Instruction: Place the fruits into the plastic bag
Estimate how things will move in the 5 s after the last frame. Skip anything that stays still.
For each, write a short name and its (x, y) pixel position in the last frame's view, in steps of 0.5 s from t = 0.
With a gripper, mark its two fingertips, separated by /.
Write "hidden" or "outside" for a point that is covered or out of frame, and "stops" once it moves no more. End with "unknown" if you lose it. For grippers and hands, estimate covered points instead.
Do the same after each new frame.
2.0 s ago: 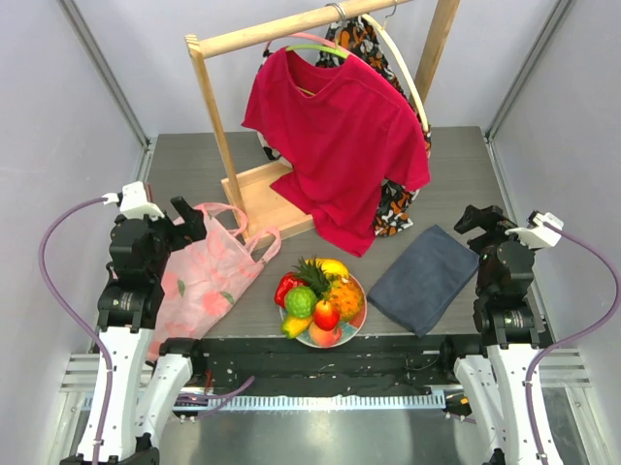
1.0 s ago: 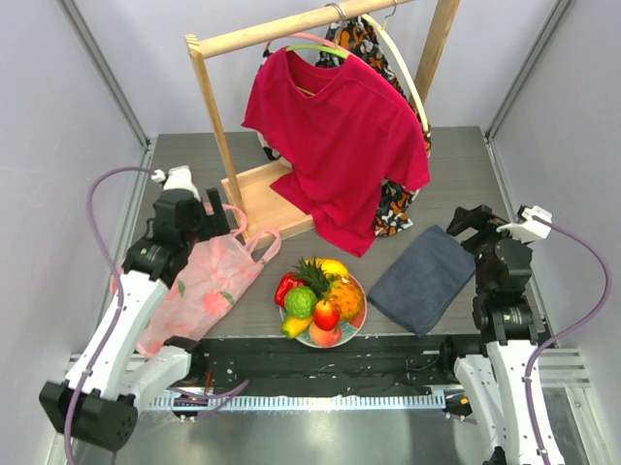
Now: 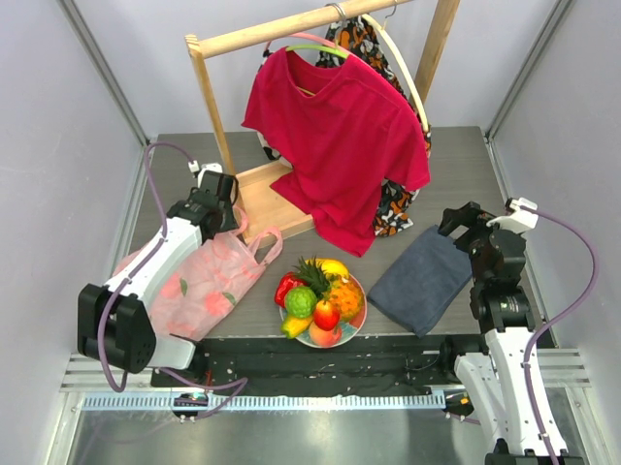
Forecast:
pink plastic bag: (194, 279) (195, 278) (200, 273) (219, 258) (236, 264) (234, 265) (228, 268) (229, 266) (231, 261) (225, 261) (239, 248)
robot's left gripper: (210, 225)/(224, 222) (209, 225)/(221, 223) (214, 219)/(214, 219) (207, 214)/(208, 214) (230, 224)/(231, 225) (232, 227)/(233, 228) (226, 226)/(227, 226) (224, 227)/(225, 227) (199, 220)/(235, 232) (215, 233)/(247, 239) (231, 234)/(232, 234)
robot's right gripper: (447, 210)/(478, 224) (445, 210)/(476, 224) (436, 209)/(465, 218) (381, 211)/(404, 206) (299, 252)/(321, 230) (283, 258)/(304, 233) (276, 263)/(295, 238) (284, 249)/(284, 248) (266, 208)/(266, 207) (263, 208)/(264, 207) (280, 194)/(281, 193)

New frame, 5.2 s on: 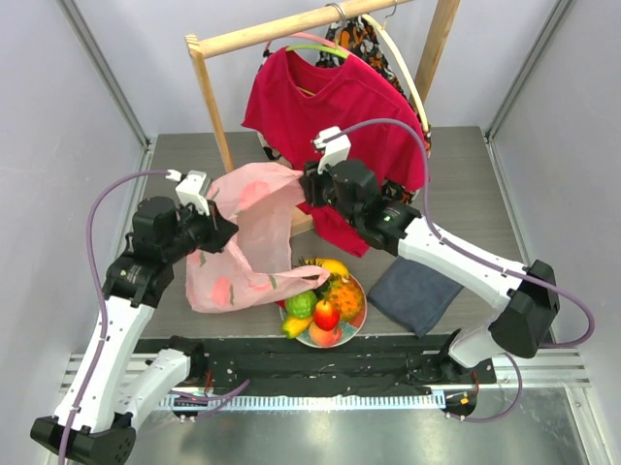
pink plastic bag: (244, 243) (245, 246) (248, 239) (236, 242) (223, 245) (223, 246) (223, 247) (224, 248) (226, 248) (231, 247) (239, 245)
red-yellow apple: (326, 315) (326, 315) (326, 315) (326, 315) (326, 315) (326, 315) (327, 314) (329, 309) (302, 279) (266, 251) hidden
robot's left gripper: (235, 226)/(236, 226) (240, 218)/(240, 218) (228, 210)/(228, 210) (216, 217)/(217, 217) (208, 215)/(209, 215) (207, 216)/(208, 216) (207, 216)/(208, 216) (208, 217)/(209, 217) (212, 218)/(213, 218) (217, 218)/(218, 218) (222, 216)/(223, 216)
robot's right gripper: (298, 181)/(312, 175) (312, 212)/(342, 197) (322, 246)/(347, 235) (316, 293)/(334, 278) (320, 298)/(336, 285) (321, 300)/(332, 291) (324, 298)/(328, 294) (328, 291)/(329, 291) (315, 260)/(316, 260) (260, 222)/(261, 222) (238, 230)/(239, 229)

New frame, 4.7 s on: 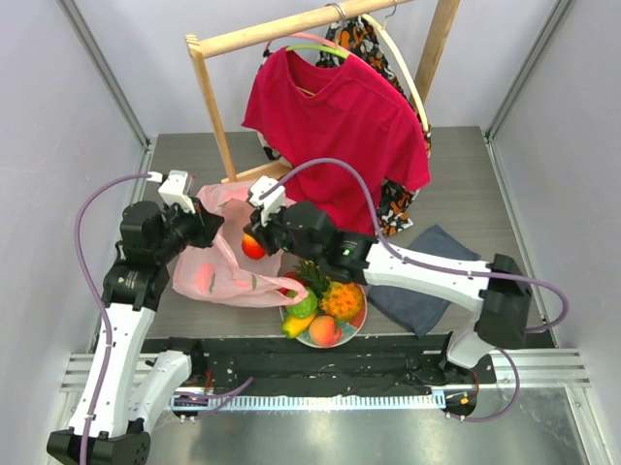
pink plastic bag: (233, 247) (242, 244) (227, 240) (228, 245) (231, 251) (229, 252) (224, 249) stops
red-yellow apple: (254, 244) hidden (238, 246) hidden hidden hidden hidden hidden hidden hidden hidden
robot's left gripper: (221, 217)/(221, 217) (226, 216)/(227, 216) (217, 213)/(218, 214) (215, 213)/(215, 213) (217, 215)/(218, 215) (213, 216)/(213, 216) (197, 215)/(197, 215) (188, 215)/(189, 215) stops
robot's right gripper: (247, 226)/(248, 225) (222, 232)/(222, 231) (235, 234)/(236, 233) (235, 231)/(236, 230) (213, 238)/(229, 229) (225, 243)/(244, 230) (263, 212)/(288, 197) (290, 273)/(318, 256) (292, 297)/(322, 287) (292, 303)/(324, 294) (289, 302)/(320, 293)

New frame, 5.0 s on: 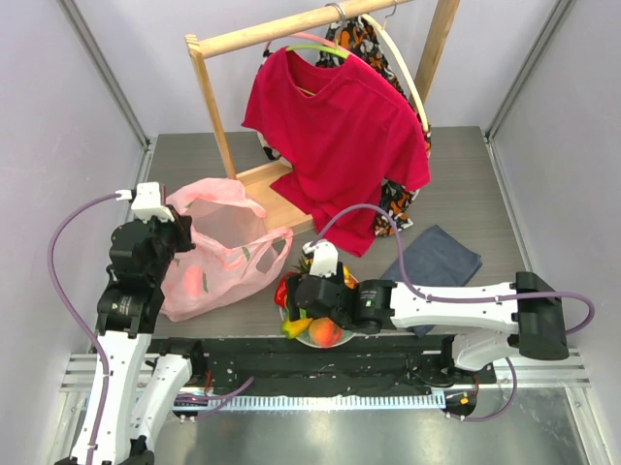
pink plastic bag: (219, 249) (219, 249) (219, 249) (219, 249) (220, 249) (220, 250) (220, 251) (221, 252) (221, 252) (227, 250) (237, 246)
bumpy green fruit: (300, 303) (300, 303) (300, 303) (286, 294) (274, 280) (263, 268) (251, 255) hidden hidden hidden hidden
robot's left gripper: (188, 216)/(189, 216) (188, 216)/(189, 216) (188, 216)/(189, 216) (188, 216)/(189, 216) (193, 217)/(194, 217) (197, 217)/(198, 217) (199, 217)/(200, 217) (201, 217)/(202, 217) stops
robot's right gripper: (289, 302)/(320, 293) (289, 303)/(316, 294) (290, 303)/(316, 294) (281, 299)/(305, 287) (274, 244)/(295, 230) (240, 240)/(256, 225) (243, 255)/(259, 242) (229, 266)/(245, 253) (217, 273)/(234, 263) (211, 278)/(231, 265) (239, 254)/(263, 239)

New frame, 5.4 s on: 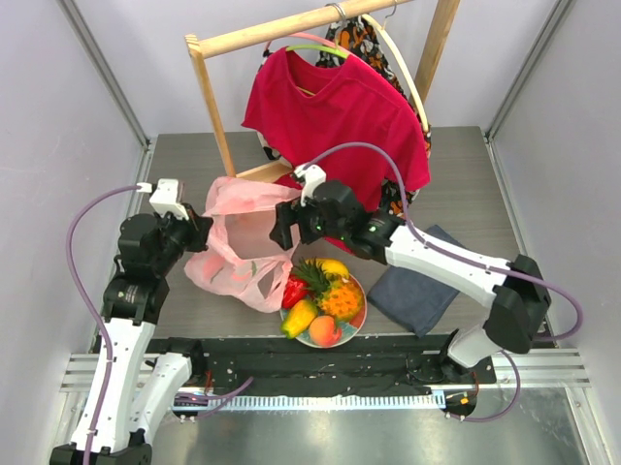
pink plastic bag: (245, 242) (249, 242) (243, 241) (244, 245) (243, 247) (238, 249) (228, 254) (226, 254) (220, 256) stops
red-yellow apple: hidden hidden hidden (233, 259) (232, 261) (229, 263) (218, 260) (213, 257) (203, 256) stops
bumpy green fruit: hidden (247, 266) (240, 266) (243, 268) (244, 273) (241, 277) (229, 273) (225, 271) (215, 272) stops
robot's left gripper: (208, 218)/(209, 218) (211, 219)/(212, 219) (205, 217)/(205, 217) (191, 216)/(191, 216) (201, 216)/(201, 216) (189, 215)/(190, 215) (179, 214)/(180, 213) (181, 206)/(181, 205) (164, 212)/(165, 212) stops
robot's right gripper: (273, 233)/(300, 220) (282, 242)/(308, 226) (267, 267)/(290, 247) (261, 265)/(284, 241) (282, 275)/(304, 248) (253, 286)/(272, 260) (248, 326)/(258, 300) (269, 361)/(269, 339) (280, 292)/(291, 270) (318, 274)/(346, 254) (309, 283)/(333, 261)

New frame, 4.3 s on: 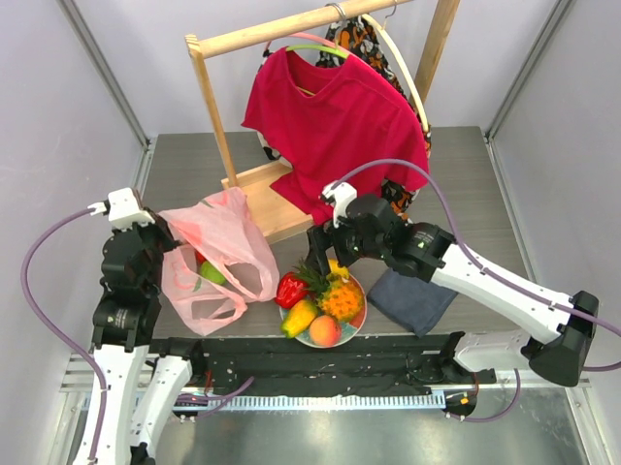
small pineapple: (334, 292) (334, 292) (334, 292) (334, 292) (339, 290) (351, 284) (329, 269) (274, 312) (239, 316) (240, 273) (236, 257)
yellow lemon: (331, 270) hidden hidden hidden hidden (318, 275) hidden (329, 291) stops
robot's left gripper: (161, 214)/(162, 214) (164, 214)/(164, 213) (165, 213)/(166, 213) (165, 213)/(166, 213) (166, 213)/(167, 213) (168, 213)/(168, 213) (174, 213)/(175, 212) (177, 212)/(178, 212) (178, 212)/(179, 212) (179, 212)/(180, 212) (185, 212)/(186, 212)
robot's right gripper: (307, 262)/(335, 243) (313, 277)/(339, 256) (304, 285)/(328, 262) (303, 283)/(322, 264) (312, 274)/(319, 268) (327, 265)/(332, 261) (316, 241)/(321, 236) (249, 298)/(249, 290) (202, 311)/(202, 303) (224, 249)/(228, 242) (214, 239)/(218, 233)

